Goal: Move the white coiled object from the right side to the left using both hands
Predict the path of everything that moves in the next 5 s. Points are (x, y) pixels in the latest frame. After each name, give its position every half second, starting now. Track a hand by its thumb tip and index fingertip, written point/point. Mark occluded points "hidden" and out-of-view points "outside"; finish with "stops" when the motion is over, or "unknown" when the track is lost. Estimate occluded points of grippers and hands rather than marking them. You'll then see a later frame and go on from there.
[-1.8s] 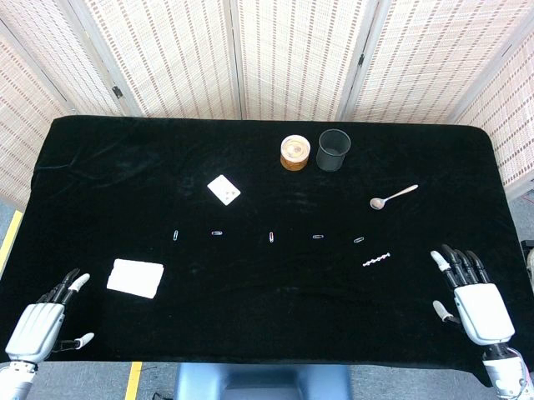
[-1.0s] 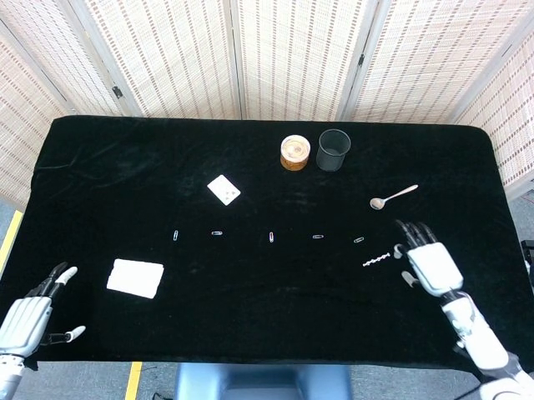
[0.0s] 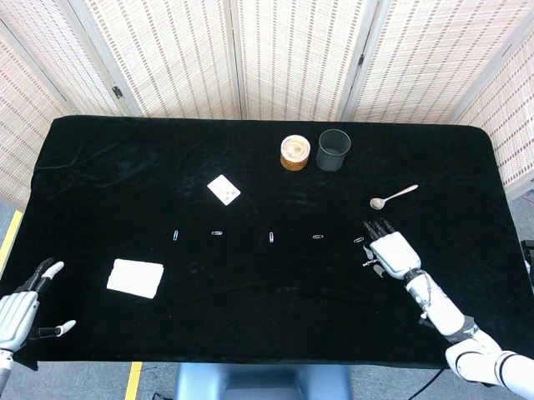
white coiled rod: (376, 259) (376, 259) (376, 257) (370, 248) (336, 242) (316, 242) (295, 242) (274, 243) (265, 245) (249, 262) (228, 276)
left robot hand: (75, 321)/(63, 262) (72, 321)/(58, 262) (70, 321)/(56, 262) (70, 320)/(56, 261) (66, 319)/(50, 261) (60, 321)/(40, 263) (55, 322)/(34, 264) (49, 324)/(25, 266) (45, 324)/(20, 266) (40, 323)/(12, 267) (32, 325)/(2, 268)
right robot hand: (375, 266)/(370, 258) (373, 265)/(370, 259) (373, 262)/(370, 257) (366, 252)/(364, 247) (333, 246)/(330, 241) (312, 247)/(309, 242) (291, 246)/(288, 242) (271, 247)/(268, 243) (261, 250)/(258, 245) (246, 267)/(242, 262) (224, 280)/(219, 276)

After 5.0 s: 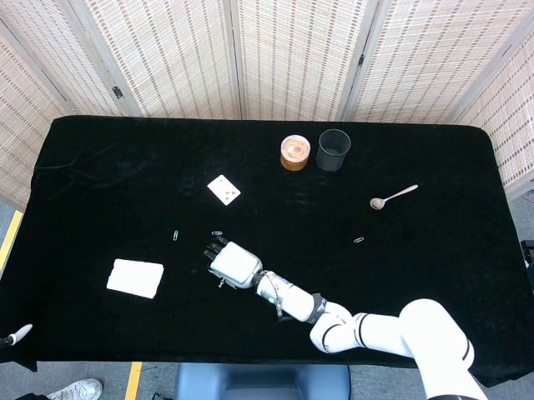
white coiled rod: (228, 276) (221, 273) (220, 271) stops
left robot hand: (32, 325)/(2, 268) (30, 325)/(1, 268) (51, 321)/(27, 263) (80, 313)/(64, 255) (148, 298)/(142, 255) (200, 293)/(196, 265) (219, 280)/(217, 265) (218, 279)/(217, 266) (214, 278)/(213, 266) (211, 276)/(210, 270) (210, 274)/(209, 269)
right robot hand: (224, 280)/(219, 276) (219, 277)/(214, 273) (295, 261)/(285, 236) (385, 255)/(377, 211) (466, 269)/(481, 221) (488, 268)/(512, 219) (502, 267)/(531, 217) (514, 268)/(532, 219) (513, 266)/(532, 218) (511, 265)/(532, 217) (508, 264)/(532, 215)

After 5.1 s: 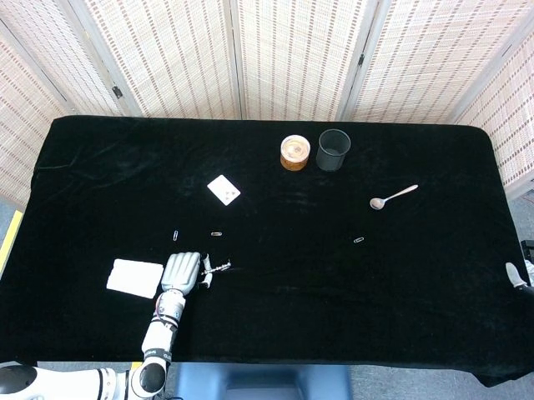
white coiled rod: (216, 269) (213, 267) (209, 263) (203, 260) (199, 257) (199, 254) (188, 241) (178, 235) (173, 233) (167, 232) (162, 230)
metal paperclip: (224, 267) (221, 267) (217, 262) (211, 260) (207, 258) (206, 255) (196, 242) (186, 236) (180, 234) (175, 233) (170, 231)
metal paperclip: (229, 262) (226, 262) (222, 258) (215, 256) (210, 254) (209, 252) (199, 239) (190, 233) (184, 232) (178, 230) (173, 227)
left robot hand: (209, 274)/(209, 269) (205, 270)/(204, 265) (201, 267)/(200, 262) (196, 263)/(195, 258) (193, 259)/(191, 255) (192, 257)/(190, 252) (181, 243)/(179, 238) (172, 237)/(170, 232) (167, 234)/(164, 230) (161, 233)/(158, 229) (154, 232)/(152, 228)
right robot hand: (507, 263)/(532, 215) (506, 263)/(532, 214) (503, 262)/(531, 212) (501, 261)/(528, 211) (499, 261)/(525, 211) (498, 261)/(524, 211) (496, 260)/(522, 211) (493, 259)/(517, 210) (490, 259)/(513, 210) (487, 258)/(509, 209) (485, 259)/(505, 210)

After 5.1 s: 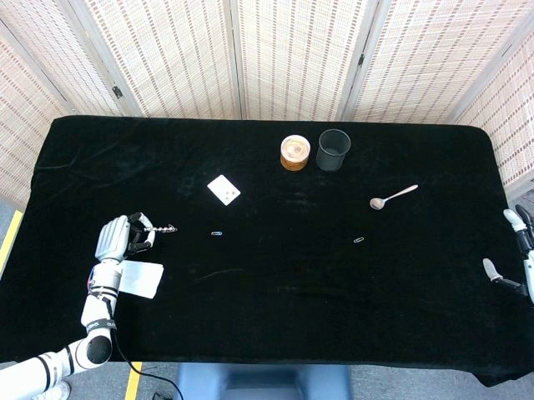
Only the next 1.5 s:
white coiled rod: (161, 229) (149, 235) (128, 243) (117, 254)
metal paperclip: (169, 230) (158, 235) (137, 243) (126, 252)
metal paperclip: (172, 227) (160, 232) (139, 239) (128, 248)
metal paperclip: (166, 230) (154, 235) (133, 243) (122, 252)
left robot hand: (153, 232)/(150, 227) (140, 238)/(138, 233) (119, 246)/(116, 242) (118, 258)/(102, 226)
right robot hand: (485, 259)/(505, 210) (481, 260)/(499, 211) (473, 261)/(489, 212) (470, 261)/(485, 212)

